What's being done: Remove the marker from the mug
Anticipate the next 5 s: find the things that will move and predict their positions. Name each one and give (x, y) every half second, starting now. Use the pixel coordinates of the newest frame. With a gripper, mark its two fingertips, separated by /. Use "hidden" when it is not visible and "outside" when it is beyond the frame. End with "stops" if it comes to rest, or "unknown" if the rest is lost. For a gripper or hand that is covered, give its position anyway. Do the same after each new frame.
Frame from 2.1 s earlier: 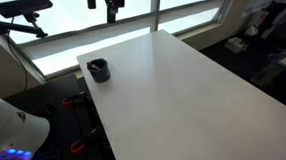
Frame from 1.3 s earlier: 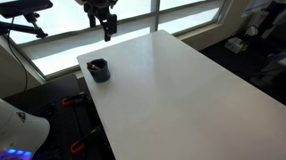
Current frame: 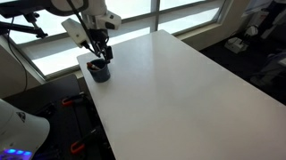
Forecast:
gripper: (108, 63)/(99, 52) (109, 73)/(103, 61) (104, 63)/(97, 52) (100, 63)/(95, 52) (95, 71)/(92, 61) (93, 68)/(92, 64) (93, 68)/(92, 64) (91, 66)/(89, 61) (92, 67)/(90, 64) (93, 67)/(90, 64) (99, 65)/(94, 61)

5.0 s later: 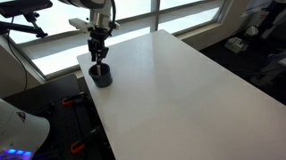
gripper: (99, 65)/(94, 61) (107, 60)/(96, 54) (105, 60)/(94, 53) (102, 60)/(89, 54) (102, 62)/(87, 58) (102, 65)/(88, 62) (106, 69)/(93, 67) (106, 69)/(92, 68) (105, 69)/(92, 69) (106, 68)/(94, 68) (110, 67)/(99, 65)

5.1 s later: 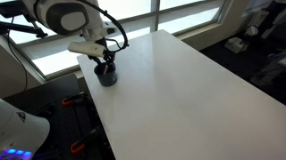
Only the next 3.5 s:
marker with red-brown cap: (105, 71) (107, 71) (109, 71) (105, 68) (101, 48) (126, 46) (138, 78) (127, 99)
gripper: (110, 67)/(101, 65) (112, 66)/(107, 65) (112, 67)/(109, 66) (109, 62)/(105, 61) (105, 41)/(101, 40) (129, 35)/(126, 35) (145, 69)/(141, 68) (135, 95)/(132, 93)

